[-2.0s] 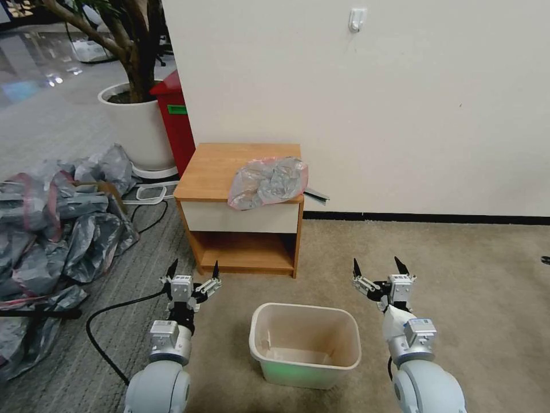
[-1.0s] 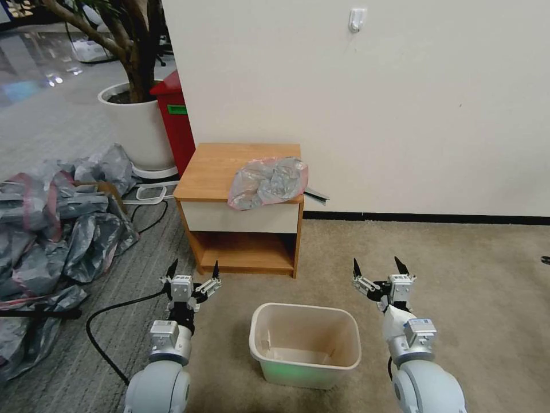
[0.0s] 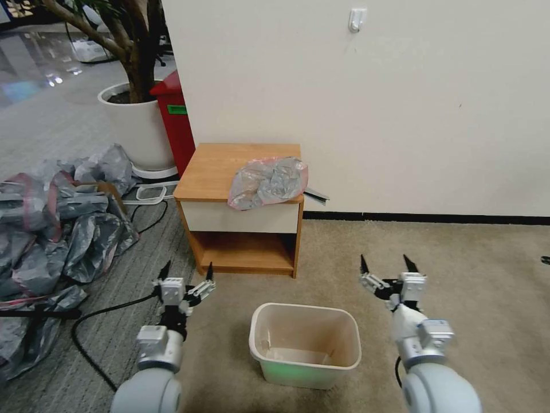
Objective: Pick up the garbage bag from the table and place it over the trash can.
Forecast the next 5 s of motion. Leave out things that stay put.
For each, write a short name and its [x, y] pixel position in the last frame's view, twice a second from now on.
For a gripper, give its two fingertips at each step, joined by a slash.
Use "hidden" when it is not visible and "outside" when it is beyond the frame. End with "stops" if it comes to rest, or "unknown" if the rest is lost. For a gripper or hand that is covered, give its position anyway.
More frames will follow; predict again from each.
gray garbage bag with pink rim: [269, 182] [269, 182] [269, 182] [269, 182] [269, 182] [269, 182] [268, 182] [264, 186] [258, 218] [256, 298] [260, 331]
robot's left gripper: [171, 262]/[212, 262] [148, 267]/[194, 266] [138, 281]/[187, 280] [132, 291]/[182, 290] [125, 294]/[175, 292] [119, 296]/[170, 294] [121, 295]/[172, 293] [122, 294]/[173, 292] [125, 292]/[176, 291] [130, 286]/[180, 286] [132, 285]/[181, 285]
robot's right gripper: [404, 257]/[362, 256] [423, 253]/[377, 248] [404, 250]/[366, 241] [353, 232]/[343, 208] [328, 218]/[325, 190] [319, 213]/[318, 189] [322, 202]/[322, 193] [322, 193]/[322, 192] [316, 212]/[316, 212] [303, 269]/[303, 269] [323, 285]/[323, 285]

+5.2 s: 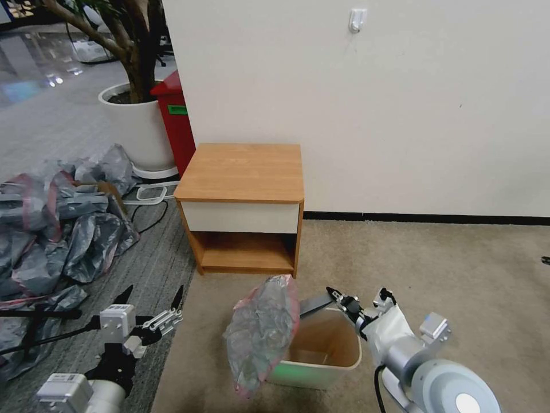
gray garbage bag with pink rim: [264, 331] [266, 336] [269, 340] [272, 342] [274, 342] [274, 342] [274, 342] [277, 341] [280, 339] [281, 337] [279, 329]
robot's left gripper: [134, 286]/[183, 286] [135, 285]/[184, 285] [135, 285]/[184, 284] [141, 285]/[189, 285] [176, 275]/[220, 282] [212, 282]/[255, 293] [234, 301]/[270, 311] [245, 312]/[259, 315] [251, 317]/[262, 320] [253, 322]/[266, 325] [257, 312]/[260, 312]
robot's right gripper: [328, 290]/[328, 290] [330, 308]/[330, 308] [335, 322]/[329, 315] [354, 323]/[336, 301] [374, 309]/[351, 283] [392, 287]/[362, 270] [396, 291]/[364, 275] [396, 295]/[364, 279] [398, 299]/[366, 282] [400, 305]/[368, 288] [379, 298]/[345, 288]

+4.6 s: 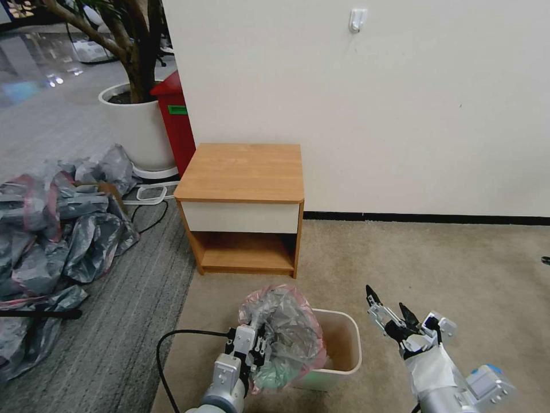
gray garbage bag with pink rim: [281, 337] [278, 327] [272, 310] [271, 308] [267, 307] [269, 303] [275, 298] [278, 295] [278, 291] [264, 283] [250, 275]
white plastic trash can: [306, 348] [304, 336] [299, 321] [297, 318] [295, 317] [294, 315] [293, 314] [291, 311] [288, 304] [275, 293] [262, 282]
robot's left gripper: [254, 322]/[265, 325] [255, 305]/[259, 305] [249, 288]/[253, 289] [247, 285]/[251, 286] [244, 284]/[248, 285] [240, 285]/[244, 286] [240, 286]/[244, 286] [234, 280]/[237, 281] [233, 279]/[237, 279] [225, 276]/[229, 276] [201, 265]/[205, 264]
robot's right gripper: [400, 305]/[368, 288] [363, 302]/[330, 297] [325, 308]/[293, 304] [314, 302]/[287, 299] [301, 298]/[292, 297] [303, 288]/[303, 288] [324, 255]/[324, 255] [339, 264]/[339, 264] [340, 265]/[338, 264] [339, 266]/[318, 263] [315, 285]/[285, 284]

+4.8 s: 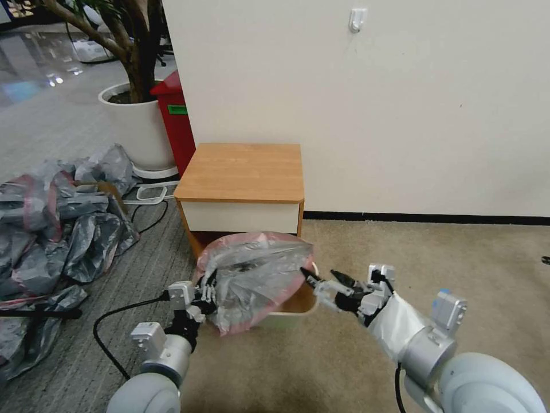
gray garbage bag with pink rim: [253, 277] [246, 272] [241, 268] [248, 270] [252, 271] [253, 269] [252, 264] [245, 258] [244, 257] [246, 262] [249, 266]
white plastic trash can: [265, 286] [259, 278] [255, 271] [262, 274] [265, 276] [264, 274] [258, 268] [251, 262] [250, 267] [251, 272] [254, 274]
robot's left gripper: [211, 270]/[215, 269] [199, 262]/[203, 261] [201, 260]/[205, 259] [207, 260]/[211, 259] [209, 259]/[213, 259] [210, 261]/[214, 260] [201, 256]/[205, 255] [198, 253]/[202, 252] [197, 254]/[200, 253] [200, 259]/[203, 258] [204, 261]/[207, 260]
robot's right gripper: [332, 273]/[302, 271] [296, 291]/[265, 292] [278, 299]/[247, 301] [267, 295]/[247, 293] [261, 294]/[256, 294] [261, 294]/[261, 294] [278, 299]/[278, 299] [287, 296]/[287, 296] [316, 265]/[303, 264] [329, 239]/[296, 234] [318, 242]/[289, 238]

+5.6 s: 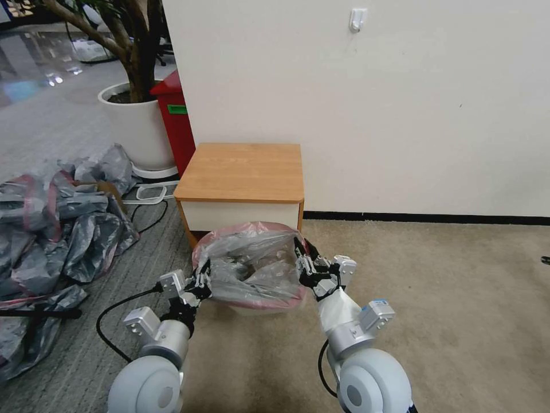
gray garbage bag with pink rim: [251, 266] [255, 263] [259, 263] [262, 269] [264, 270] [261, 271] [263, 267] [264, 265] [262, 266] [262, 259] [266, 261]
white plastic trash can: [255, 274] [260, 277] [264, 279] [264, 278] [266, 280] [262, 278] [265, 279] [267, 280] [266, 280] [266, 274] [271, 275]
robot's left gripper: [206, 261]/[209, 260] [208, 262]/[211, 261] [213, 264]/[216, 263] [212, 260]/[215, 259] [216, 258]/[218, 256] [211, 257]/[214, 255] [215, 261]/[218, 259] [217, 257]/[220, 256] [216, 253]/[218, 251] [215, 252]/[218, 251] [219, 256]/[222, 254]
robot's right gripper: [304, 242]/[296, 240] [302, 240]/[302, 240] [319, 228]/[319, 228] [321, 255]/[321, 255] [321, 262]/[321, 262] [319, 267]/[319, 267] [322, 253]/[321, 252] [318, 257]/[318, 257] [313, 270]/[313, 270] [315, 256]/[315, 256] [321, 252]/[321, 252]

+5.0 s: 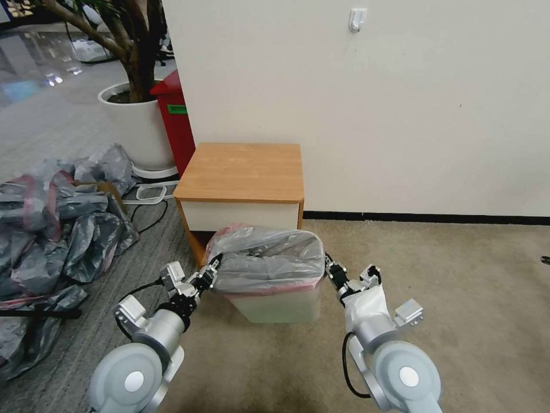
gray garbage bag with pink rim: [266, 261] [267, 257] [267, 260] [269, 259] [269, 256] [264, 267] [258, 274] [258, 274] [260, 273] [265, 272] [267, 273]
white plastic trash can: [271, 275] [271, 271] [270, 274] [271, 271] [271, 266] [265, 274] [260, 279] [260, 278] [263, 277] [268, 276] [271, 276]
robot's left gripper: [219, 256]/[222, 254] [222, 253]/[225, 251] [223, 252]/[225, 250] [222, 250]/[224, 247] [222, 249]/[224, 246] [214, 252]/[217, 251] [213, 256]/[217, 256] [214, 249]/[218, 249] [218, 244]/[222, 245] [223, 244]/[227, 244] [229, 245]/[233, 246]
robot's right gripper: [321, 252]/[321, 252] [317, 250]/[317, 250] [318, 256]/[318, 256] [316, 261]/[316, 260] [323, 260]/[323, 260] [347, 251]/[337, 243] [307, 211]/[278, 224] [256, 259]/[246, 269] [257, 270]/[257, 270] [252, 267]/[251, 267] [256, 264]/[256, 264]

